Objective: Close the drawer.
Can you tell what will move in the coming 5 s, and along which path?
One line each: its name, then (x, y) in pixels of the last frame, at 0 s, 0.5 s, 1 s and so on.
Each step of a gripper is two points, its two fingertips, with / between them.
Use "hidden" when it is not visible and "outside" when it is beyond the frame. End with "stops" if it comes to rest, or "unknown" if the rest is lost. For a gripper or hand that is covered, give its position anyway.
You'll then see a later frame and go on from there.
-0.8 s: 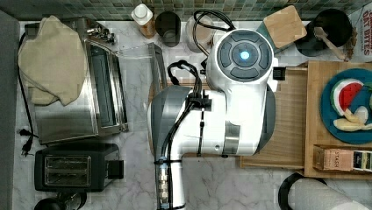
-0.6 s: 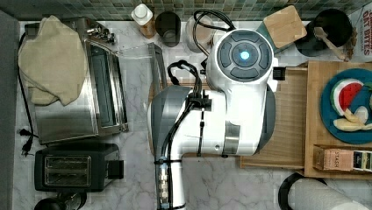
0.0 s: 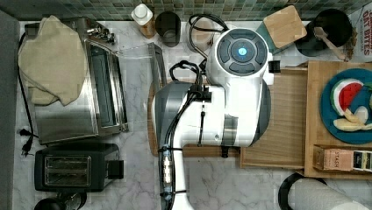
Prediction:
wooden drawer with black handle: (278, 116) (278, 116) (278, 116) (278, 116) (278, 116) (283, 116) (301, 117) (319, 118) (336, 119) (342, 119) (342, 119)
robot gripper: (221, 78)/(221, 85) (216, 83)/(218, 89) (210, 86)/(212, 92) (205, 87)/(208, 93) (202, 92)/(206, 97) (216, 98)/(220, 103) (237, 101)/(241, 106) (259, 104)/(262, 109) (276, 108)/(279, 112) (282, 109)/(285, 114) (282, 109)/(285, 114)

